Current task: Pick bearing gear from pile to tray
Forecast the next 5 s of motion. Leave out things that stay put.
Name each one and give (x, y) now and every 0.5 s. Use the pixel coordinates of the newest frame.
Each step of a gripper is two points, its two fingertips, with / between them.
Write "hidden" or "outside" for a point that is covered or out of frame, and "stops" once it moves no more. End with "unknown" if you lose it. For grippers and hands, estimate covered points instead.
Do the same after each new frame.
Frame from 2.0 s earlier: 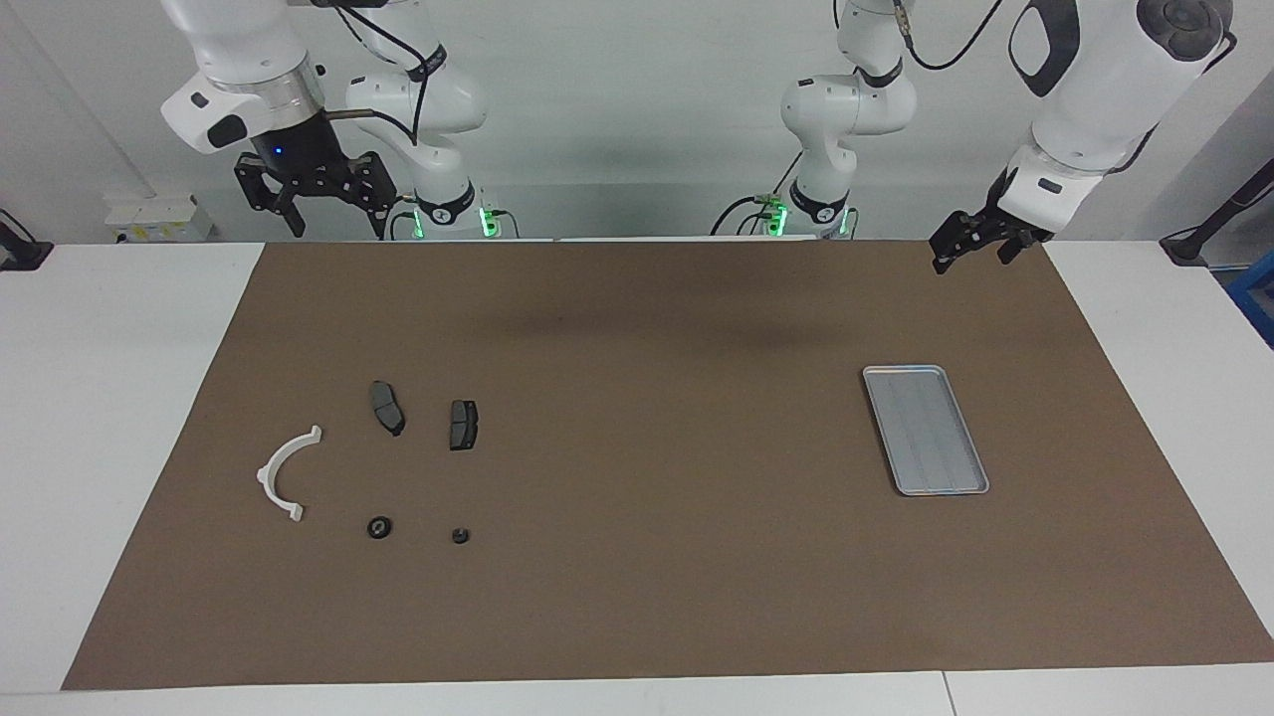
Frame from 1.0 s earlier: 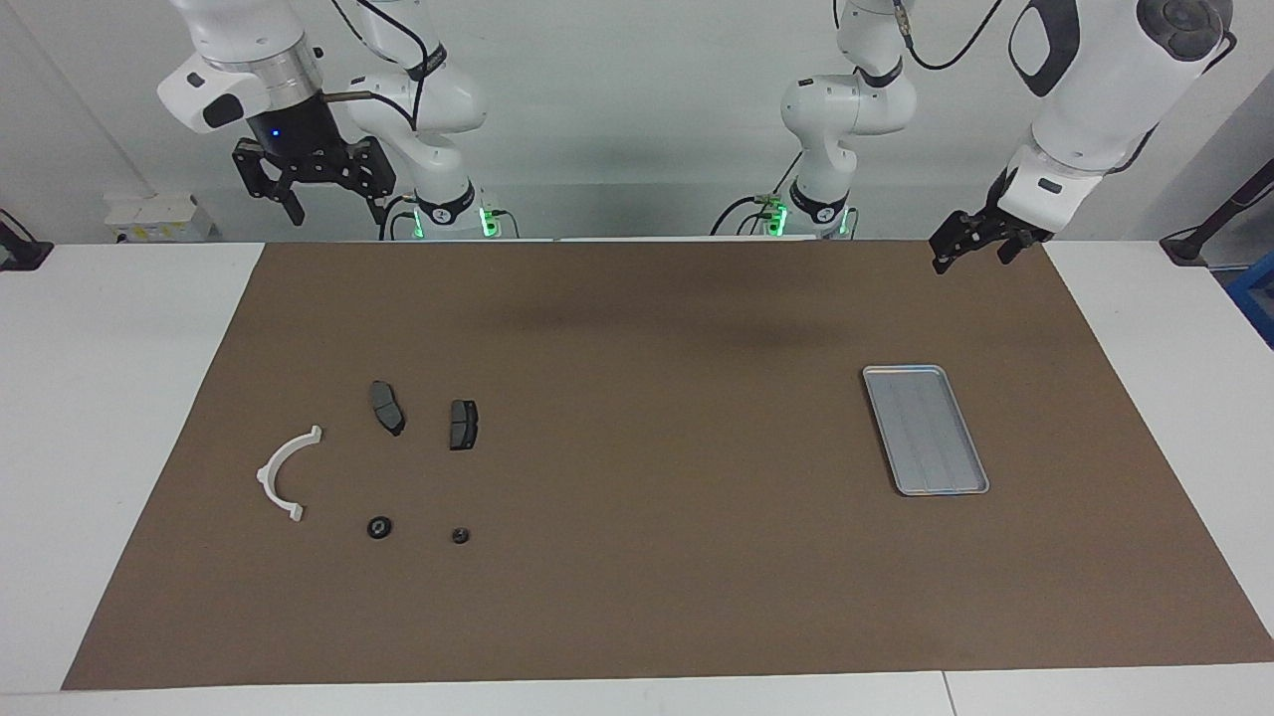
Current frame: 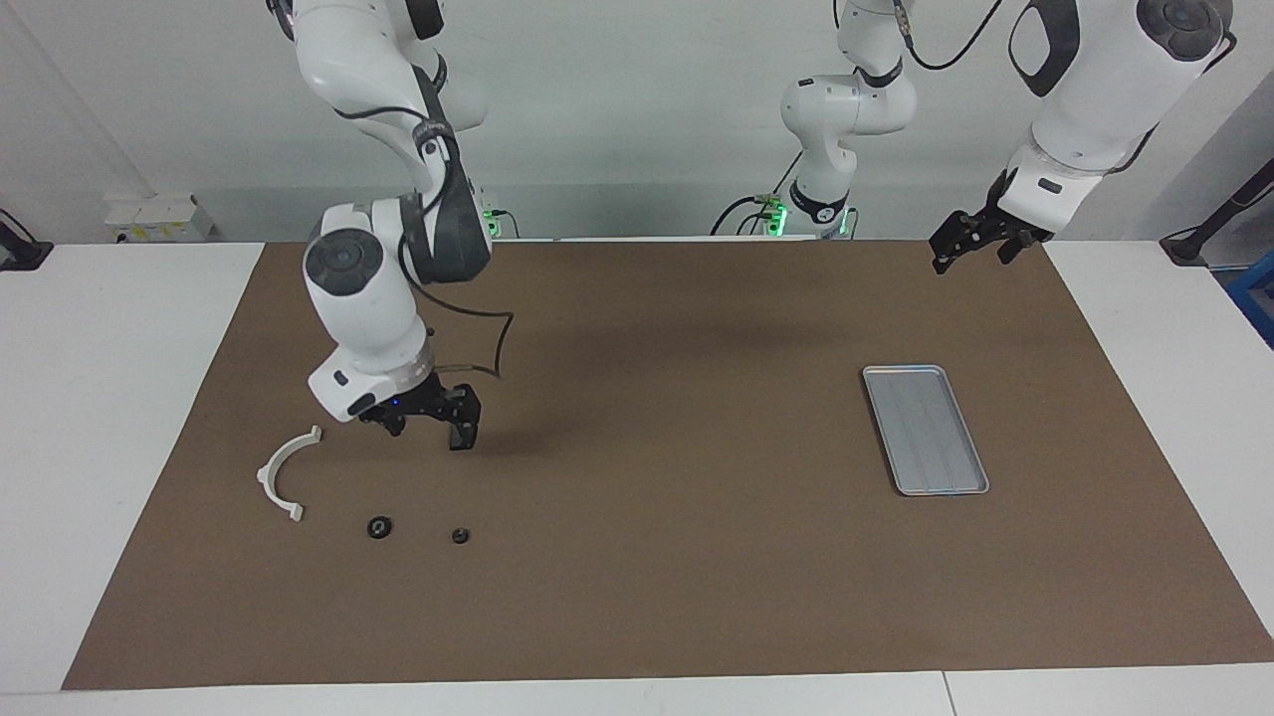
small black bearing gear: (460, 535) (460, 535) (460, 535) (460, 535) (460, 535) (459, 535) (472, 515) (552, 419) (686, 370) (704, 417) (713, 440)
robot's right gripper: (397, 430)/(460, 432) (431, 501)/(487, 513) (425, 518)/(480, 533) (427, 522)/(478, 538) (436, 530)/(464, 540) (439, 534)/(453, 539) (438, 523)/(452, 528) (541, 406)/(556, 412) (689, 362)/(702, 370) (705, 427)/(717, 435) (706, 436)/(718, 443)

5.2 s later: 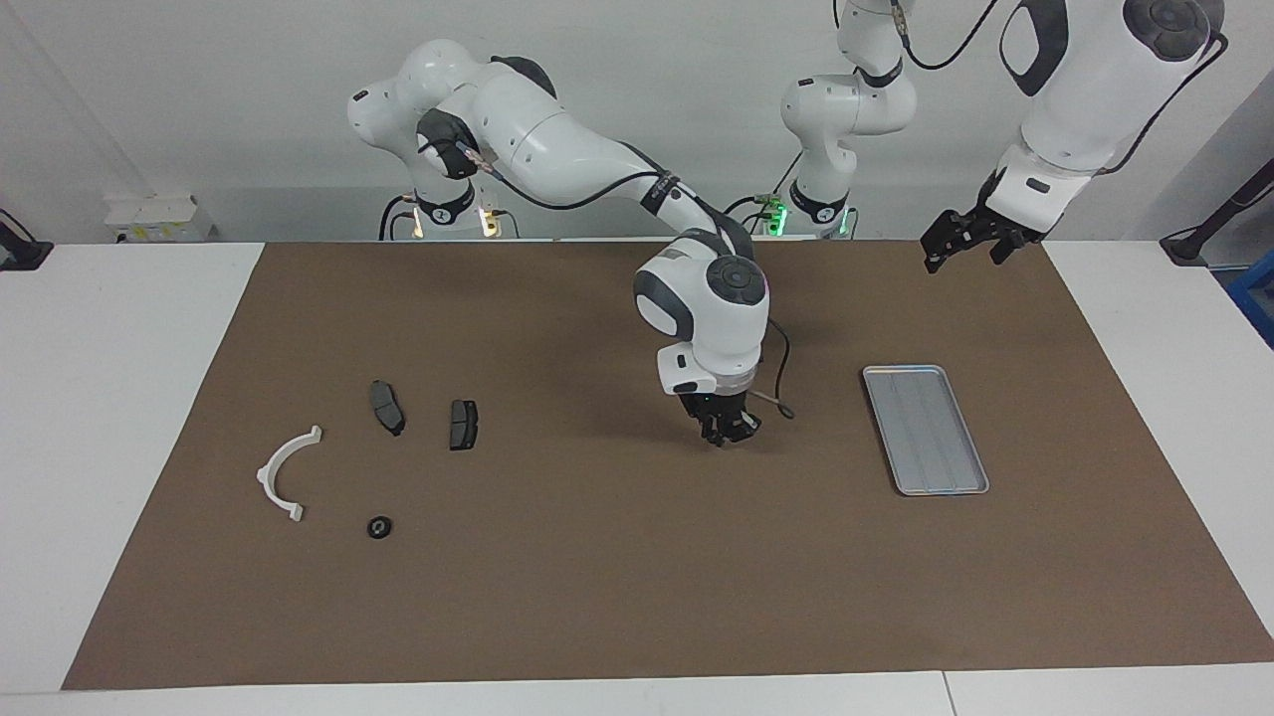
small black bearing gear: (713, 442) (713, 442) (713, 442) (713, 442) (713, 442) (713, 442) (713, 442) (713, 442) (713, 442) (767, 431) (845, 414)
larger black bearing gear: (378, 527) (378, 527) (378, 527) (378, 527) (378, 527) (378, 527) (378, 527) (378, 527) (378, 527) (378, 527) (454, 476)
robot's left gripper: (931, 268)/(992, 259) (928, 275)/(988, 265) (886, 288)/(945, 277) (813, 336)/(868, 320) (736, 388)/(788, 370) (696, 440)/(744, 419) (702, 451)/(740, 434) (696, 450)/(732, 434) (709, 443)/(721, 438) (800, 425)/(813, 421) (901, 386)/(915, 385)
robot's right gripper: (708, 437)/(722, 445) (675, 421)/(721, 451) (510, 447)/(571, 466) (325, 503)/(391, 505) (336, 517)/(396, 516) (352, 515)/(411, 513) (355, 522)/(414, 520) (357, 527)/(412, 526) (358, 528)/(409, 526) (362, 531)/(389, 530) (373, 519)/(395, 517)

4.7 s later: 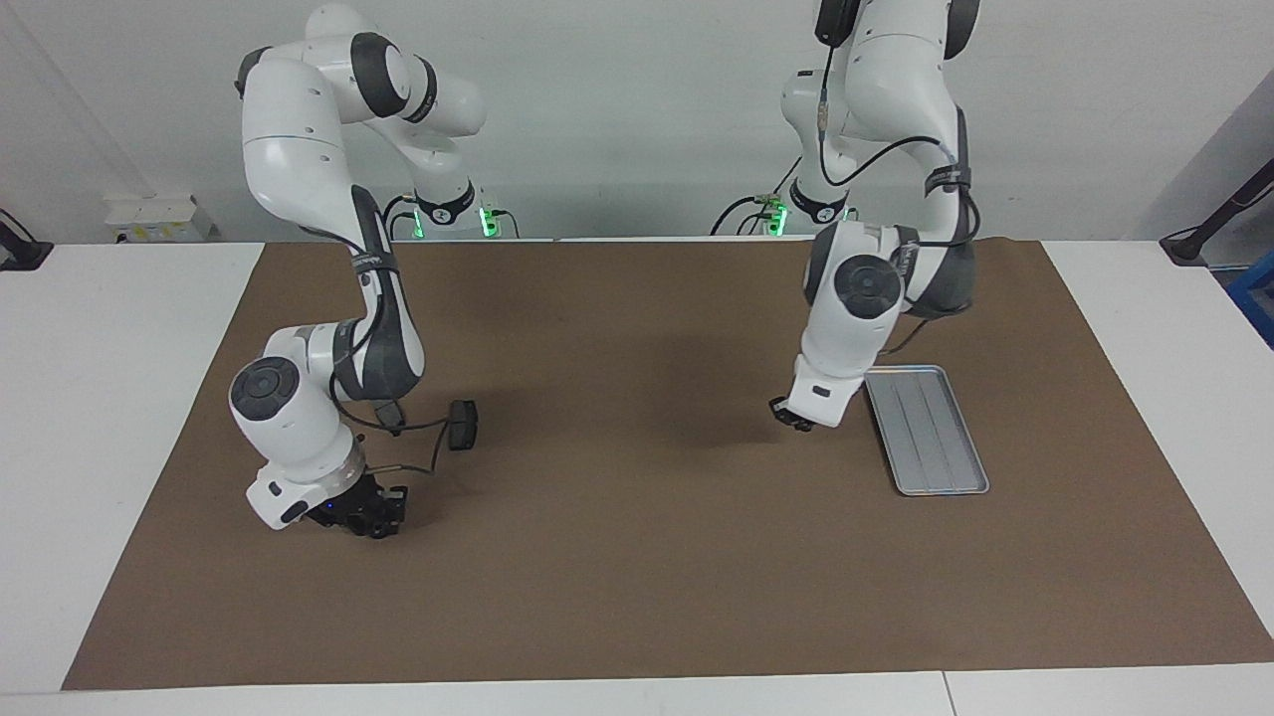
small black bearing gear: (794, 426) (868, 408) (912, 398) stops
larger black bearing gear: (378, 527) (489, 453) (616, 407) (701, 416) (698, 434) (694, 434) (693, 434) (693, 434) (693, 434) (725, 434) (814, 434)
robot's left gripper: (854, 408)/(867, 405) (915, 392)/(928, 391) (914, 397)/(926, 396) (904, 399)/(916, 398) (894, 400)/(930, 396) (876, 404)/(925, 398) (805, 409)/(853, 397) (699, 436)/(745, 418) (672, 443)/(716, 423) (680, 443)/(707, 430) (726, 445)/(742, 436)
robot's right gripper: (365, 531)/(387, 530) (400, 489)/(423, 487) (636, 384)/(658, 391) (691, 420)/(710, 428) (691, 435)/(710, 443) (669, 432)/(699, 446) (613, 409)/(664, 436) (480, 442)/(542, 454) (398, 457)/(462, 467) (371, 457)/(438, 462) (292, 424)/(366, 422)

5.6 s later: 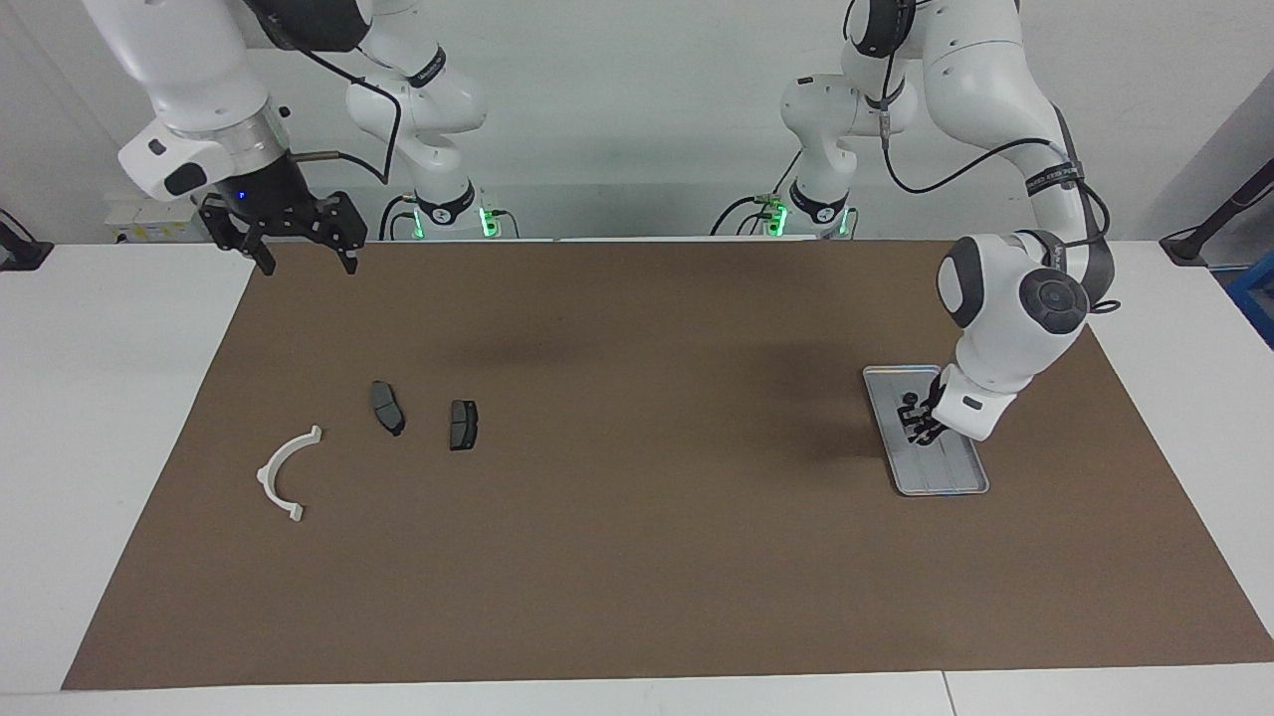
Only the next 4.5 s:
robot's left gripper: (918, 439)/(937, 435) (918, 446)/(937, 443) (917, 443)/(935, 440) (929, 414)/(980, 404) (956, 318)/(1012, 308) (949, 309)/(1004, 300) (948, 310)/(1004, 301) (959, 292)/(1015, 283) (964, 282)/(1022, 274) (940, 282)/(1001, 277)

